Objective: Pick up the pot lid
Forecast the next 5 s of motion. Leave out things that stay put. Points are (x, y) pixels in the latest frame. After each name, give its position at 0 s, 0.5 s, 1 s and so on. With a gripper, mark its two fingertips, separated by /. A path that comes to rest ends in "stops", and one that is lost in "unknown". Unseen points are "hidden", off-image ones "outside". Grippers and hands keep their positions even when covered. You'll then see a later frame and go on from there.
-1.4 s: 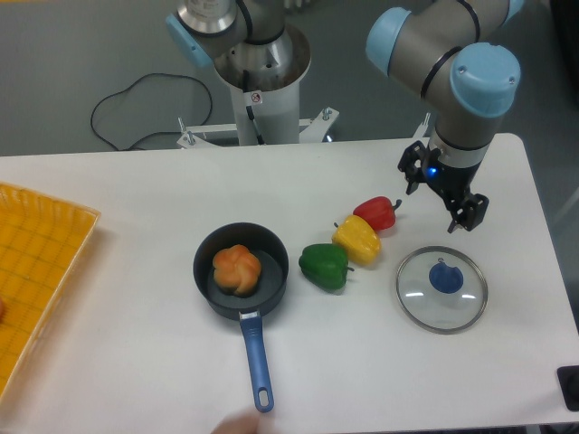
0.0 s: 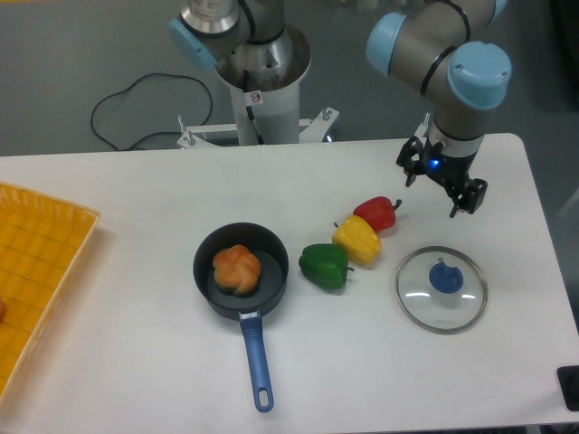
gripper: (453, 212)/(412, 184) (461, 227)/(416, 204) (464, 259)/(416, 243) (471, 276)/(423, 260) (471, 278)/(423, 262) (474, 284)/(426, 268) (474, 288)/(427, 273) (474, 288)/(427, 273) (469, 288)/(427, 274) (463, 288)/(428, 276) (460, 286)/(432, 277)

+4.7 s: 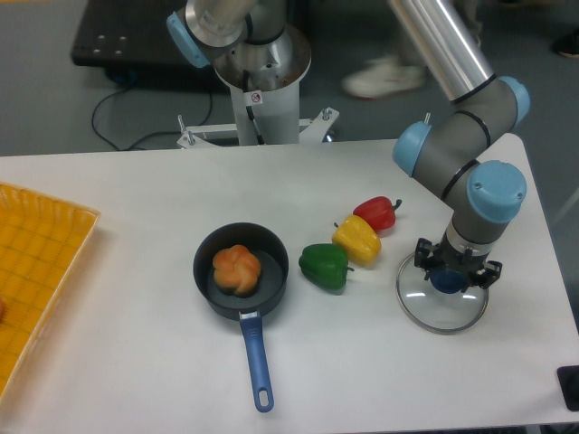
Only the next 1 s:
glass pot lid with blue knob: (442, 290) (441, 286) (431, 273)
gripper: (461, 287)/(430, 277) (459, 283)/(431, 274) (447, 270)/(419, 261)

